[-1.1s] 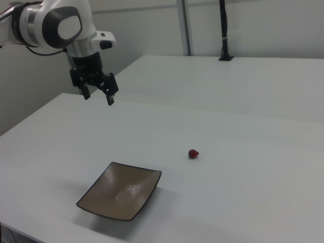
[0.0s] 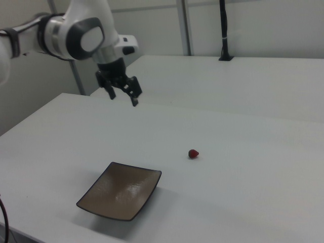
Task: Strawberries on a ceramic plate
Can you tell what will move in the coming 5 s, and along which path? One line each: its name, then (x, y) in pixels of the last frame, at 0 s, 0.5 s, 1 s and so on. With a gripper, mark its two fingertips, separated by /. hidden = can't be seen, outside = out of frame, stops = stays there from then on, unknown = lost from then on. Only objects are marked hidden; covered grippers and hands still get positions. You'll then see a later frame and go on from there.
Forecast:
small red strawberry: (193, 154) (193, 154) (193, 154) (193, 154) (193, 154) (193, 152) (187, 140) (181, 128) (170, 117) (137, 113) (124, 134)
gripper: (135, 105)/(114, 99) (164, 115)/(145, 109) (186, 121)/(166, 116) (202, 137)/(183, 133) (204, 148)/(185, 144) (204, 154)/(187, 152) (199, 158)/(191, 156) (198, 141)/(190, 140) (176, 119)/(167, 118) (143, 115)/(134, 113) (119, 137)/(109, 135)

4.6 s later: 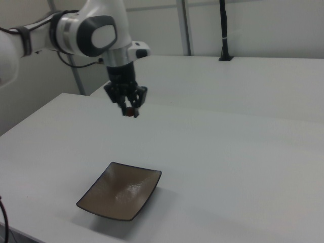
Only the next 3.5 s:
small red strawberry: (130, 112) (123, 139) (116, 167) (119, 179) (124, 187) (127, 192) stops
gripper: (137, 116)/(127, 114) (118, 143)/(107, 141) (119, 170)/(109, 168) (126, 187)/(116, 185) (128, 190)/(115, 188) (130, 156)/(106, 154) (125, 110)/(102, 108) (120, 89)/(99, 86)

